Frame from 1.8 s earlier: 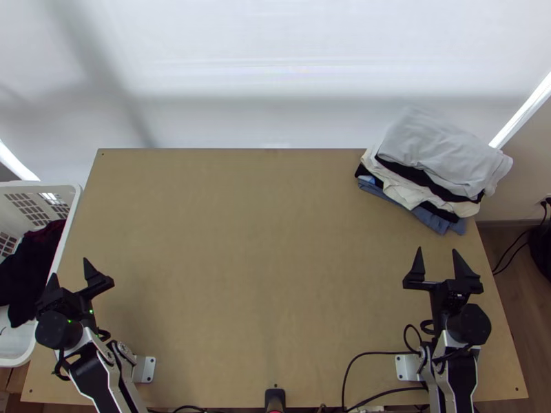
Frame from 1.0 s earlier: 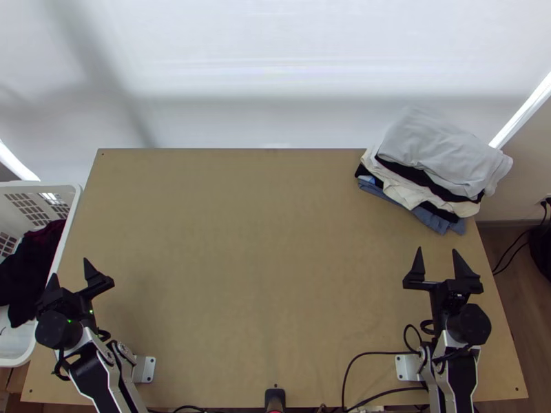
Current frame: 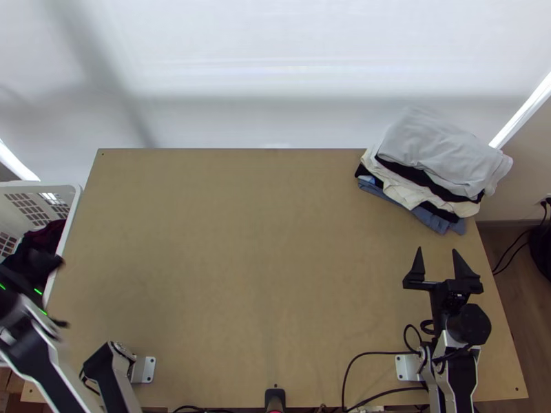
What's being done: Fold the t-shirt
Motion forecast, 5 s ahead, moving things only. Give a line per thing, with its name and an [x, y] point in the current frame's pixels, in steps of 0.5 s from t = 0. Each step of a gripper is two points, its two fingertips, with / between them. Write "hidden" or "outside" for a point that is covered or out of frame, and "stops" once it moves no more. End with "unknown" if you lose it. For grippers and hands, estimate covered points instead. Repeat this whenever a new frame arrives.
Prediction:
black t-shirt: [21, 277] [21, 277] [21, 277] [21, 277] [20, 277] [42, 265] [97, 233] [153, 202] [205, 230] [238, 241] [252, 248]
robot's left gripper: [20, 260]/[20, 260] outside outside [1, 282]/[1, 282] outside outside outside [94, 105]/[94, 105] [252, 204]/[252, 204] [332, 242]/[332, 242] [286, 164]/[286, 164]

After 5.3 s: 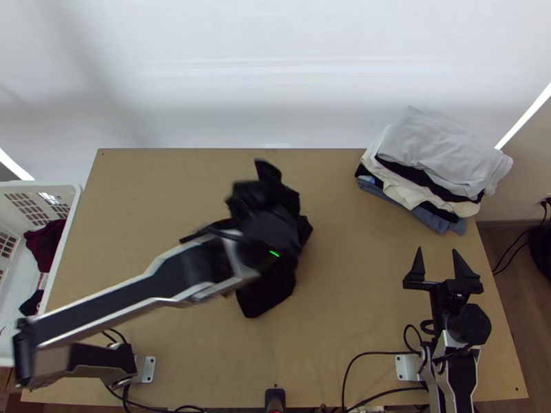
robot's left gripper: [287, 210]/[287, 210] [306, 171]/[306, 171] [203, 167]/[203, 167] [179, 215]/[179, 215] [181, 240]/[181, 240] [183, 240]/[183, 240] [196, 236]/[196, 236] [186, 228]/[186, 228] [180, 219]/[180, 219] [174, 215]/[174, 215] [175, 213]/[175, 213]
robot's right gripper: [437, 247]/[437, 247] [437, 247]/[437, 247] [437, 247]/[437, 247] [437, 247]/[437, 247] [418, 247]/[418, 247] [417, 247]/[417, 247] [426, 247]/[426, 247] [419, 231]/[419, 231] [323, 232]/[323, 232] [272, 259]/[272, 259] [260, 256]/[260, 256]

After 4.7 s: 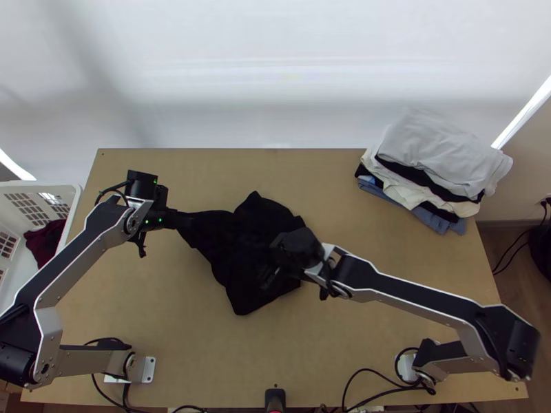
black t-shirt: [251, 250] [255, 250] [269, 247] [282, 243] [281, 244] [281, 244] [281, 244] [278, 242] [273, 238] [267, 234] [245, 196]
robot's left gripper: [175, 215]/[175, 215] [175, 212]/[175, 212] [167, 210]/[167, 210] [167, 209]/[167, 209] [166, 208]/[166, 208] [167, 206]/[167, 206] [169, 204]/[169, 204] [170, 203]/[170, 203] [170, 201]/[170, 201] [165, 191]/[165, 191] [111, 133]/[111, 133]
robot's right gripper: [259, 254]/[259, 254] [286, 246]/[286, 246] [365, 242]/[365, 242] [405, 231]/[405, 231] [370, 194]/[370, 194] [290, 213]/[290, 213] [265, 216]/[265, 216] [265, 220]/[265, 220] [265, 222]/[265, 222] [268, 203]/[268, 203] [347, 127]/[347, 127]

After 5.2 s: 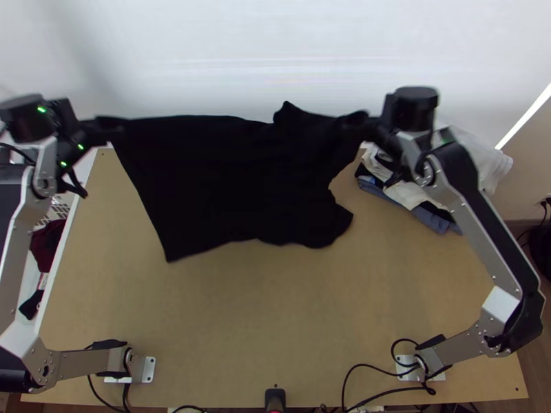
black t-shirt: [235, 178] [258, 90] [258, 105] [263, 258] [282, 287] [280, 287] [267, 267] [256, 241] [256, 234] stops
robot's left gripper: [95, 112]/[95, 112] [18, 45]/[18, 45] outside outside [82, 235]/[120, 232] [139, 213]/[139, 213] [143, 189]/[143, 189] [129, 173]/[151, 165] [123, 148]/[123, 148] [100, 176]/[100, 176] [104, 195]/[104, 195]
robot's right gripper: [370, 108]/[370, 108] outside outside outside [439, 218]/[439, 218] [373, 184]/[373, 184] [342, 167]/[342, 167] [331, 135]/[331, 135] [349, 124]/[349, 124] [391, 230]/[391, 230] [372, 253]/[372, 253]

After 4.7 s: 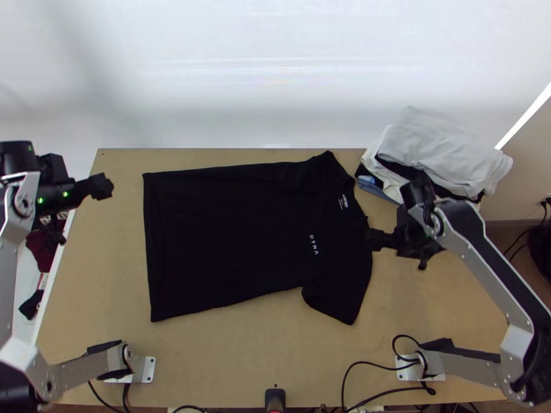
black t-shirt: [256, 234] [256, 234] [256, 234] [256, 234] [256, 234] [257, 232] [258, 229] [260, 225] [258, 187] [260, 140] [262, 158]
robot's left gripper: [101, 187]/[101, 187] [104, 198]/[104, 198] [105, 202]/[105, 202] [122, 257]/[122, 257] [146, 322]/[146, 322] [157, 318]/[157, 318] [154, 315]/[154, 315] [150, 271]/[150, 271] [126, 188]/[126, 188] [54, 92]/[54, 92] outside
robot's right gripper: [381, 249]/[381, 249] [370, 253]/[370, 253] [370, 255]/[370, 255] [365, 253]/[365, 253] [364, 253]/[364, 253] [364, 252]/[364, 252] [366, 250]/[366, 250] [370, 234]/[370, 234] [387, 155]/[387, 155] [424, 62]/[424, 62] [521, 35]/[521, 35]

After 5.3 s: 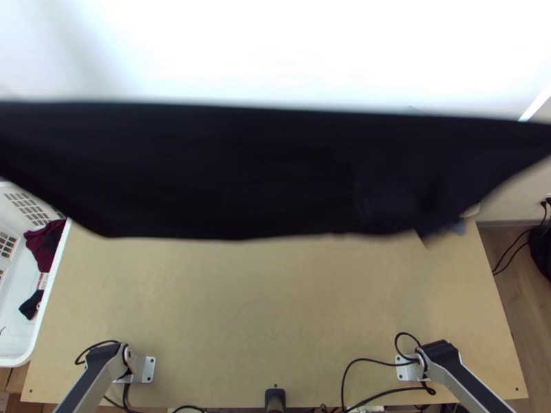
black t-shirt: [263, 169] [263, 268] [266, 290] [264, 281] [261, 270] [256, 257] [256, 259] [256, 264] stops
robot's left gripper: outside [31, 195]/[31, 195] [118, 235]/[118, 235] [133, 222]/[133, 222] [145, 201]/[145, 201] [149, 190]/[149, 190] [154, 200]/[154, 200] [143, 219]/[143, 219] [149, 239]/[149, 239] [137, 232]/[137, 232] [125, 229]/[125, 229]
robot's right gripper: outside [502, 166]/[502, 166] [400, 211]/[400, 211] [376, 198]/[376, 198] [362, 183]/[362, 183] [352, 171]/[352, 171] [351, 179]/[351, 179] [350, 207]/[350, 207] [355, 223]/[355, 223] [368, 228]/[368, 228] [364, 294]/[364, 294]

